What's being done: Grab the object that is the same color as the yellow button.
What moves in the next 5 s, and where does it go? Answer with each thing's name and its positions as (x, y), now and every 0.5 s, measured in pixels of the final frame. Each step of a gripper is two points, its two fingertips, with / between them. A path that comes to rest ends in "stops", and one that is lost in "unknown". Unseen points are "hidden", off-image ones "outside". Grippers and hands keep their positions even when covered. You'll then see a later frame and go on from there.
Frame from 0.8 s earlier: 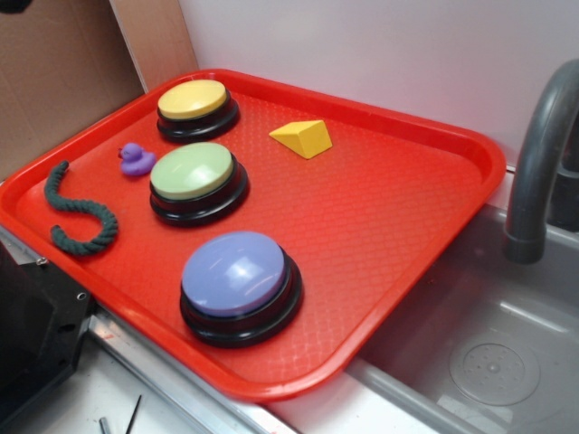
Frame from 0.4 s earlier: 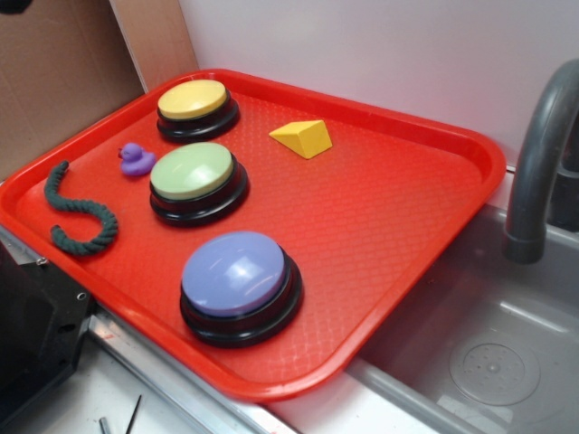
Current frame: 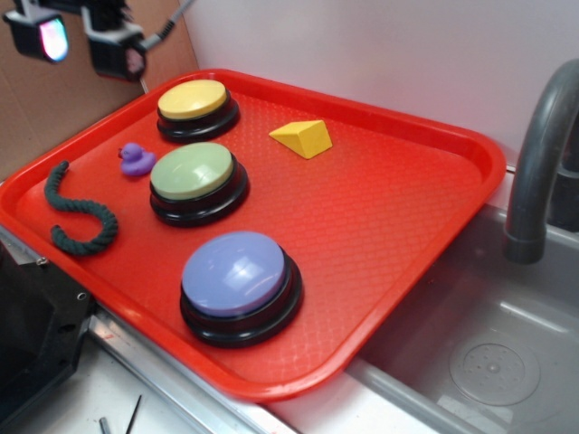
robot's right gripper: (60, 61)/(125, 74) (120, 60)/(194, 37) (120, 59)/(193, 36) (200, 68)/(269, 42) (243, 109)/(309, 91) (262, 130)/(325, 110) (275, 141)/(339, 132) (266, 129)/(329, 113) (257, 127)/(318, 104) (263, 138)/(322, 118) (264, 143)/(326, 128)

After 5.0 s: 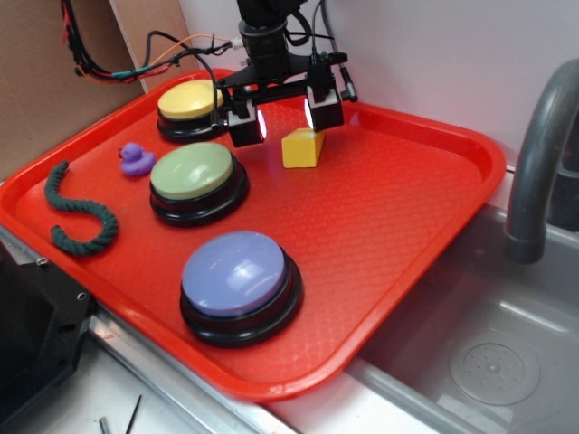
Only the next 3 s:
yellow wedge-shaped block: (302, 147) (302, 147) (302, 147) (304, 148) (307, 142) (297, 113) (263, 41)
robot's right gripper: (264, 143)/(326, 128) (272, 132)/(336, 126) (287, 132)/(350, 131) (288, 154)/(349, 155) (304, 159)/(351, 163) (287, 119)/(339, 121) (241, 9)/(298, 8)

